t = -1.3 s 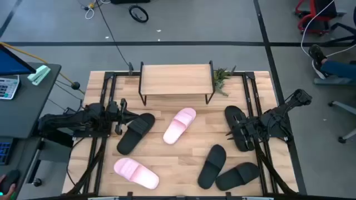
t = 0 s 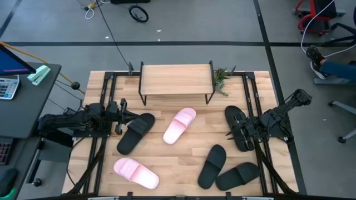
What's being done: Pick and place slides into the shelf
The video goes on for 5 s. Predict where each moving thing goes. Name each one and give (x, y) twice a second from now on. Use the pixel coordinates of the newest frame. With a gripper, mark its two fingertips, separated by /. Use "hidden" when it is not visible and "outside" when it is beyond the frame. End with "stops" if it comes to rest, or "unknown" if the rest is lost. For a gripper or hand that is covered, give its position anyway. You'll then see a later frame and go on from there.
robot's left gripper: (138, 116)/(138, 117) (138, 116)/(138, 117) (134, 111)/(135, 112) (134, 111)/(134, 111) (135, 112)/(135, 112) (133, 110)/(133, 111) (133, 108)/(132, 109) (130, 102)/(130, 102) (128, 99)/(128, 100) (132, 102)/(132, 102) (133, 102)/(133, 103)
robot's right gripper: (227, 140)/(226, 136) (227, 140)/(226, 136) (227, 140)/(226, 136) (227, 140)/(226, 136) (227, 140)/(226, 136) (227, 139)/(226, 135) (232, 140)/(230, 136) (230, 130)/(228, 126) (212, 135)/(211, 131) (206, 161)/(206, 157) (211, 167)/(211, 163)

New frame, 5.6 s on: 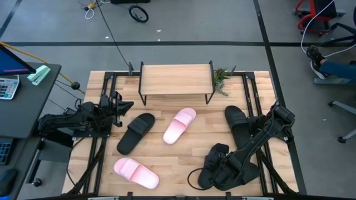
black slide sandal: (212, 166) (212, 166) (214, 159) (196, 123) (176, 86) (174, 82) (171, 79) stops
robot's right gripper: (212, 167)/(213, 160) (215, 164)/(216, 156) (215, 152)/(215, 152) (194, 133)/(194, 133) (177, 81)/(177, 81) (172, 70)/(172, 70) (168, 72)/(168, 70) (167, 74)/(169, 70) (171, 90)/(173, 84) (209, 149)/(210, 144) (238, 178)/(242, 174)

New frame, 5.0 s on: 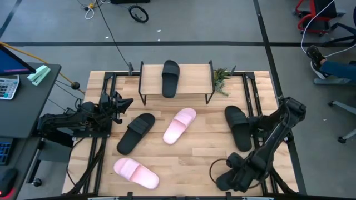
black slide sandal: (238, 176) (238, 176) (238, 173) (238, 172) (197, 140) (157, 91) (152, 79) (152, 75) (152, 74) (154, 77) (154, 77)
robot's left gripper: (133, 99)/(133, 100) (132, 99)/(132, 99) (133, 99)/(133, 100) (133, 100)/(133, 100) (129, 96)/(129, 97) (126, 95)/(126, 95) (126, 95)/(126, 95) (128, 96)/(128, 96) stops
robot's right gripper: (238, 178)/(242, 174) (243, 179)/(246, 175) (248, 171)/(251, 167) (250, 165)/(250, 164) (201, 126)/(201, 126) (159, 79)/(159, 79) (151, 67)/(151, 66) (156, 65)/(156, 65) (156, 65)/(156, 63) (152, 70)/(154, 66) (151, 78)/(152, 73)

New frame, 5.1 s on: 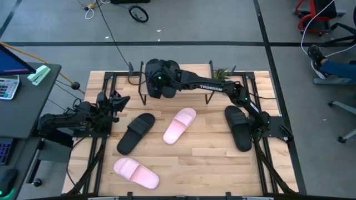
black slide sandal: (170, 79) (170, 79) (170, 79) (170, 79) (165, 77) (160, 76) (157, 76) stops
black slide sandal: (154, 77) (154, 77) (154, 77) (154, 77) (149, 76) (144, 75) (140, 76) stops
wooden shelf with black metal frame: (176, 81) (176, 81) (176, 81) (176, 81) (172, 80) (168, 79) stops
robot's left gripper: (130, 97)/(130, 97) (130, 98)/(130, 98) (130, 98)/(130, 98) (130, 97)/(130, 98) (129, 96)/(129, 96) (128, 96)/(128, 96) (127, 95)/(127, 95) (136, 105)/(136, 106) (152, 109)/(152, 112) (173, 116)/(173, 121) (184, 122)/(183, 126)
robot's right gripper: (150, 80)/(152, 75) (172, 86)/(172, 84) (187, 75)/(187, 75) (180, 77)/(180, 77) (174, 79)/(174, 79) (167, 74)/(167, 74) (167, 76)/(167, 76) (169, 106)/(169, 106) (200, 127)/(200, 127) (211, 121)/(211, 121) (214, 123)/(214, 123)

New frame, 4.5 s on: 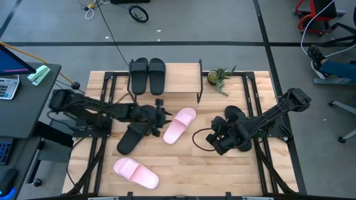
pink slide sandal: (180, 126) (180, 123) (180, 121) (180, 118) (179, 119) (180, 127) (179, 101) (178, 79) (175, 76) (172, 74) (172, 74)
robot's left gripper: (173, 116)/(173, 121) (184, 122)/(183, 126) (183, 115)/(182, 119) (181, 111)/(181, 114) (180, 110)/(180, 111) (182, 122)/(182, 123) (183, 84)/(183, 85) (176, 68)/(176, 68) (173, 67)/(173, 67) (170, 67)/(170, 67) (169, 67)/(170, 69)
robot's right gripper: (211, 121)/(211, 121) (214, 123)/(214, 123) (214, 127)/(214, 127) stops

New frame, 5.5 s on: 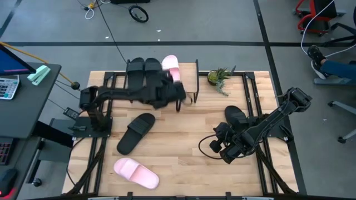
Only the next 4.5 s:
pink slide sandal: (136, 173) (136, 173) (136, 174) (136, 174) (157, 145) (178, 117) (193, 91) (194, 70) (189, 72) (187, 72)
robot's left gripper: (172, 76)/(173, 80) (166, 129)/(168, 133) (143, 162)/(147, 169) (130, 164)/(135, 169) (144, 158)/(144, 159) (179, 112)/(179, 112) (195, 74)/(195, 75) (195, 61)/(195, 61) (188, 62)/(188, 63) (186, 61)/(186, 61)
robot's right gripper: (213, 129)/(213, 129) (211, 127)/(211, 127) (200, 125)/(200, 125) (199, 120)/(199, 120) (199, 122)/(199, 122) (206, 123)/(206, 123) (209, 125)/(209, 125) (209, 123)/(209, 123) (210, 128)/(210, 128) (211, 131)/(211, 131)

